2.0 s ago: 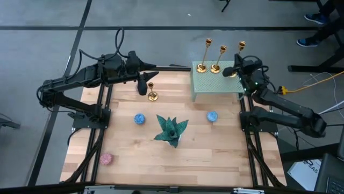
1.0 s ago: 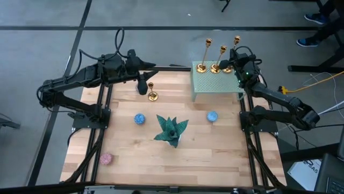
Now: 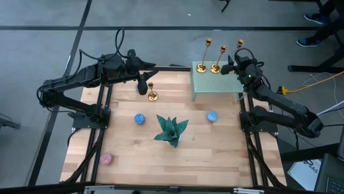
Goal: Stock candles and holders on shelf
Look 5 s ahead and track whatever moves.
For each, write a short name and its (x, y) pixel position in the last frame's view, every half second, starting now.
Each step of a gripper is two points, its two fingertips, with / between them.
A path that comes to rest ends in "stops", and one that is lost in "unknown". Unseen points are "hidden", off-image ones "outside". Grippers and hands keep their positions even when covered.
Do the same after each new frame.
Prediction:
robot's left gripper: (156, 65)/(158, 71) (156, 65)/(158, 71) (155, 68)/(157, 73) (154, 72)/(156, 77) (157, 75)/(159, 80) (154, 88)/(155, 93) (146, 92)/(148, 96) (147, 90)/(151, 94) (151, 87)/(154, 92) (153, 89)/(154, 91) (156, 86)/(156, 86)
robot's right gripper: (228, 55)/(235, 54) (233, 62)/(239, 61) (226, 72)/(230, 69) (225, 80)/(225, 74) (220, 85)/(218, 79) (211, 89)/(209, 83) (209, 90)/(208, 84) (208, 91)/(207, 85) (208, 90)/(208, 84) stops

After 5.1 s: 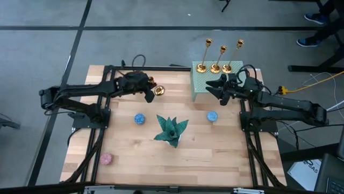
short gold candle holder: (156, 86) (156, 85) (157, 84) (159, 84) (163, 87) (168, 84) (188, 78) (215, 70) (238, 66) (248, 69) (249, 68)
robot's left gripper: (156, 84)/(157, 84) (157, 84)/(157, 84) (155, 83)/(155, 83) (160, 81)/(160, 81) (166, 85)/(166, 85) (166, 84)/(166, 86) (160, 76)/(162, 82) (157, 72)/(159, 77) (156, 69)/(158, 75) (156, 69)/(158, 75) (154, 66)/(157, 71)
robot's right gripper: (205, 88)/(206, 83) (189, 87)/(190, 80) (169, 86)/(170, 78) (162, 90)/(163, 82) (163, 90)/(163, 83) (164, 88)/(164, 88) (185, 76)/(186, 75) (215, 69)/(215, 68) (239, 66)/(240, 65) (247, 69)/(248, 69) (248, 69)/(249, 69)

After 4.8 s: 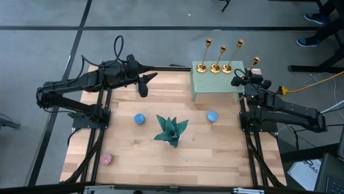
short gold candle holder: (249, 71) (249, 65) (245, 61) (242, 62) (243, 65) stops
robot's right gripper: (249, 70)/(249, 70) (249, 65)/(250, 65) (245, 61)/(245, 61) (242, 61)/(243, 61) (241, 62)/(243, 63) (242, 62)/(244, 62) (244, 62)/(246, 62) (241, 63)/(249, 63) (242, 75)/(250, 74) (244, 76)/(244, 76) (241, 79)/(241, 79)

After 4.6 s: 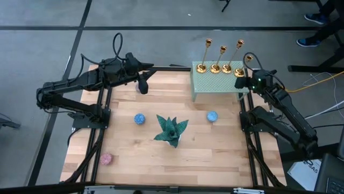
robot's left gripper: (154, 65)/(157, 70) (154, 65)/(157, 70) (154, 65)/(157, 70) (154, 65)/(157, 70) (154, 65)/(157, 70) (154, 65)/(157, 70) (154, 67)/(156, 72) (154, 71)/(156, 76) (153, 77)/(155, 82) (147, 82)/(149, 87) (141, 82)/(147, 89)
robot's right gripper: (243, 77)/(243, 77) (241, 79)/(241, 79) (238, 77)/(238, 77) (239, 75)/(239, 75) (238, 74)/(238, 74) (236, 77)/(237, 77) (225, 87)/(227, 87) (225, 90)/(226, 89) (219, 91)/(218, 88) (206, 99)/(205, 95) (199, 103)/(198, 99)

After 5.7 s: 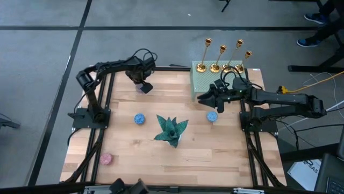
purple candle tin: (140, 88) (140, 88) (142, 82) (148, 80) (165, 81) (167, 92) (168, 100) stops
robot's left gripper: (137, 83)/(143, 90) (137, 85)/(143, 91) (141, 81)/(146, 87) (146, 77)/(151, 84) (164, 78)/(167, 86) (170, 92)/(170, 99) (167, 98)/(167, 105) (167, 98)/(167, 105) (167, 97)/(167, 104) (166, 94)/(167, 101) (168, 97)/(168, 104)
robot's right gripper: (198, 102)/(197, 98) (198, 101)/(197, 97) (198, 99)/(197, 95) (198, 96)/(197, 91) (198, 93)/(197, 86) (181, 97)/(180, 88) (174, 102)/(172, 94) (174, 103)/(172, 95) (175, 103)/(172, 95) (176, 105)/(172, 92) (171, 105)/(167, 91)

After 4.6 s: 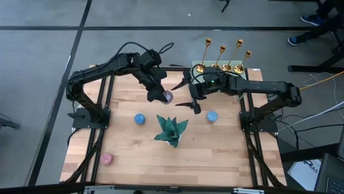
purple candle tin: (166, 97) (167, 100) (167, 101) (171, 94) (183, 90) (197, 86) (206, 84) (206, 82) (207, 82) (205, 83) (204, 84)
robot's left gripper: (166, 94)/(167, 101) (168, 99)/(168, 105) (168, 98)/(167, 104) (169, 89)/(169, 95) (172, 81)/(173, 88) (168, 73)/(171, 80) (167, 71)/(171, 78) stops
robot's right gripper: (175, 105)/(171, 91) (171, 105)/(167, 91) (170, 103)/(167, 95) (173, 99)/(172, 91) (180, 100)/(178, 92) (200, 93)/(201, 85) (209, 87)/(212, 81) (207, 87)/(210, 81) (207, 86)/(211, 79) (204, 89)/(211, 79) (200, 89)/(207, 80)

